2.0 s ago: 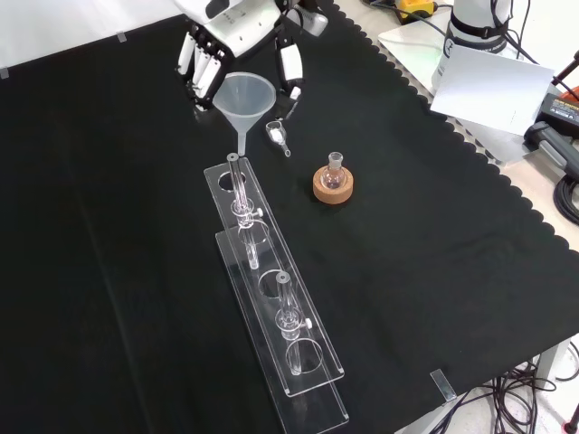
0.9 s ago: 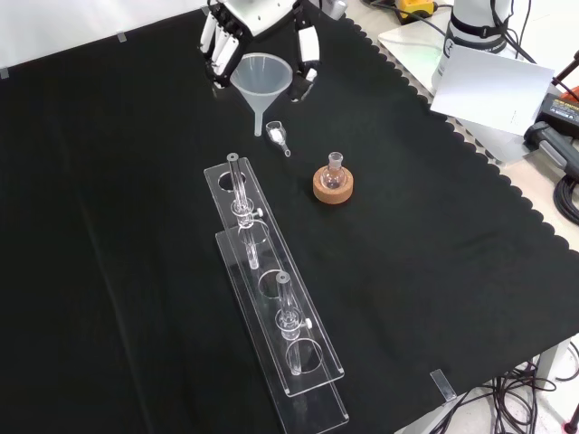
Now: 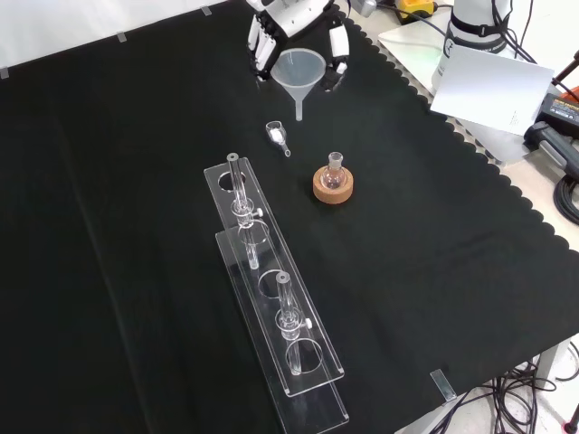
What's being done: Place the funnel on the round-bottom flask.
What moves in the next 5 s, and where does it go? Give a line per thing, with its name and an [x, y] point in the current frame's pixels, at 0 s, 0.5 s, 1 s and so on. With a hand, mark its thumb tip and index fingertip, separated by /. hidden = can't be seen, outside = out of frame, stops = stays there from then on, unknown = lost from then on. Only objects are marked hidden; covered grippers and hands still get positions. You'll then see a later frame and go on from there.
translucent plastic funnel: [298, 76] [316, 88] [328, 106] [328, 119] [324, 113] [326, 111] [327, 111] [327, 116] [328, 122] [328, 129] [328, 140]
white five-fingered robot hand: [325, 89]/[267, 78] [343, 99]/[286, 89] [355, 115]/[299, 108] [352, 129]/[299, 120] [350, 122]/[295, 114] [351, 120]/[297, 112] [353, 119]/[298, 112] [352, 125]/[298, 118] [352, 130]/[299, 124] [353, 138]/[300, 131] [352, 150]/[300, 143]

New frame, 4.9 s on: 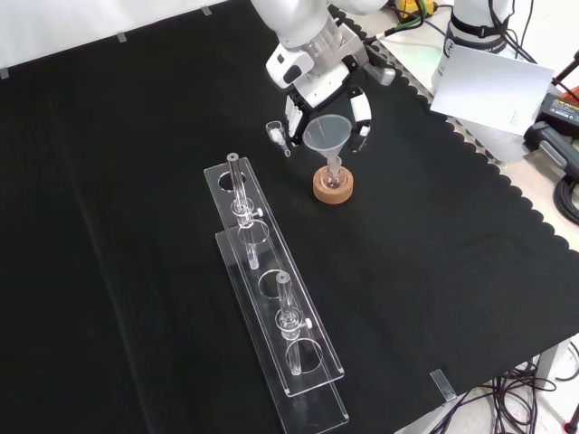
translucent plastic funnel: [328, 139] [327, 143] [329, 143] [332, 143] [333, 143] [335, 142] [338, 143] stops
white five-fingered robot hand: [352, 149]/[300, 142] [352, 153]/[300, 146] [353, 154]/[302, 146] [355, 154]/[304, 147] [357, 153]/[306, 147] [359, 152]/[307, 147] [364, 153]/[311, 147] [365, 154]/[311, 151] [367, 153]/[310, 151] [376, 151]/[307, 148] [387, 141]/[303, 136]

